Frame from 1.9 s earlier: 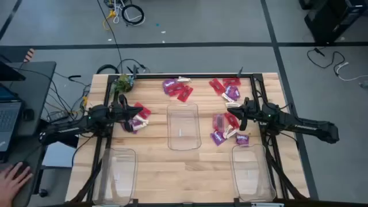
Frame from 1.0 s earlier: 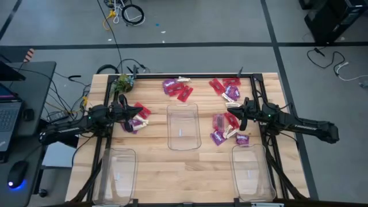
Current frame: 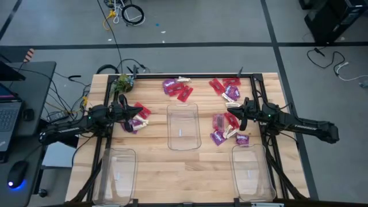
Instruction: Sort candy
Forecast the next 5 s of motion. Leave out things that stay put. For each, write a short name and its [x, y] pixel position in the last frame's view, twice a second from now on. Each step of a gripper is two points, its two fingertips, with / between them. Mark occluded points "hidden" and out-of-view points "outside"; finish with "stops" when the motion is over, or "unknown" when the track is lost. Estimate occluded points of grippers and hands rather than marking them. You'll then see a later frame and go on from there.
robot's right gripper: [227, 109]/[227, 109] [233, 98]/[233, 98] [224, 108]/[224, 108] [227, 117]/[228, 114] [227, 132]/[227, 127] [229, 134]/[229, 129] [223, 130]/[223, 129] [227, 135]/[227, 131] [223, 133]/[223, 128] [225, 128]/[225, 122] [227, 133]/[226, 128]

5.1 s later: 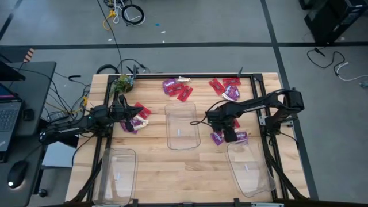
clear plastic container: [251, 168] [251, 168] [251, 168] [251, 168] [251, 168] [251, 168] [251, 168] [250, 168] [248, 169] [243, 171] [243, 171]
robot's right gripper: [227, 133]/[226, 128] [226, 126]/[225, 120] [224, 129]/[223, 124] [225, 130]/[224, 126] [226, 130]/[225, 127] [223, 124]/[223, 122] [233, 141]/[233, 139] [236, 155]/[236, 153] [228, 157]/[229, 155] [232, 158]/[235, 152] [235, 166]/[237, 159]

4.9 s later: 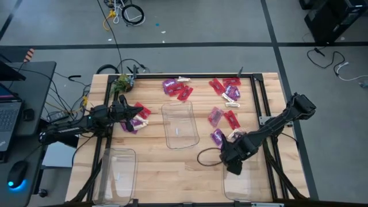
robot's right gripper: [235, 163]/[238, 155] [246, 169]/[246, 168] [256, 172]/[256, 172] [239, 144]/[240, 143] [229, 121]/[229, 116] [230, 127]/[229, 122] [232, 133]/[231, 128] [235, 135]/[233, 131] [234, 131]/[234, 131] [229, 123]/[229, 123] [232, 129]/[232, 128]

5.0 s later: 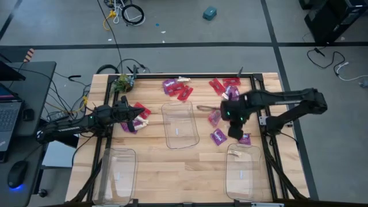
robot's right gripper: [232, 129]/[232, 128] [240, 151]/[240, 151] [238, 160]/[238, 160] [234, 166]/[236, 161] [230, 127]/[234, 121] [233, 110]/[235, 103] [236, 108]/[238, 103] [235, 107]/[237, 104] [235, 106]/[235, 106] [229, 103]/[229, 103] [229, 142]/[229, 142]

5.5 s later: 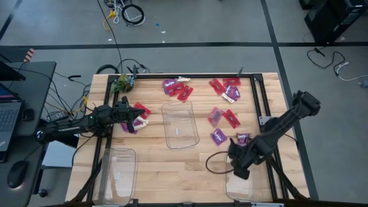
white wrapped candy: [140, 126] [140, 126] [140, 126] [140, 126] hidden hidden [140, 126] [141, 124] [158, 123] [169, 127] [171, 129]
robot's left gripper: [145, 111]/[145, 111] [146, 112]/[146, 112] [149, 112]/[149, 112] [148, 113]/[148, 114] [142, 126]/[143, 129] [138, 123]/[139, 129] [137, 124]/[138, 128] [137, 124]/[137, 124] [158, 123]/[158, 123] [167, 130]/[167, 130] [173, 132]/[173, 132]
robot's right gripper: [241, 162]/[241, 162] [238, 171]/[238, 170] [231, 146]/[234, 141] [220, 119]/[222, 112] [218, 115]/[220, 109] [217, 115]/[219, 109] [217, 115]/[218, 109] [216, 114]/[218, 107] [191, 125]/[192, 117] [177, 128]/[178, 120] [176, 132]/[176, 124]

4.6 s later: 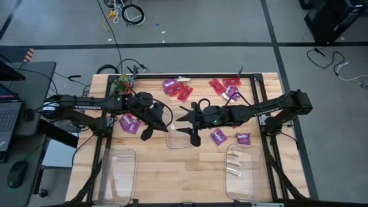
white wrapped candy: [170, 128] [172, 129] [173, 130] [179, 130] hidden hidden hidden hidden hidden [239, 167] [239, 167]
robot's left gripper: [169, 131]/[168, 131] [174, 132]/[174, 132] [174, 132]/[174, 132] [176, 129]/[174, 133] [177, 126]/[174, 133] [176, 127]/[173, 134] [172, 127]/[170, 133] [160, 121]/[160, 128] [146, 119]/[146, 126] [144, 118]/[145, 122] [146, 119]/[146, 122]
robot's right gripper: [177, 130]/[177, 121] [177, 132]/[176, 125] [176, 129]/[176, 129] [182, 126]/[182, 126] [197, 128]/[197, 128] [232, 144]/[232, 144] [243, 156]/[243, 156] [241, 163]/[241, 162] [241, 164]/[243, 156] [225, 148]/[227, 140] [220, 146]/[222, 137]

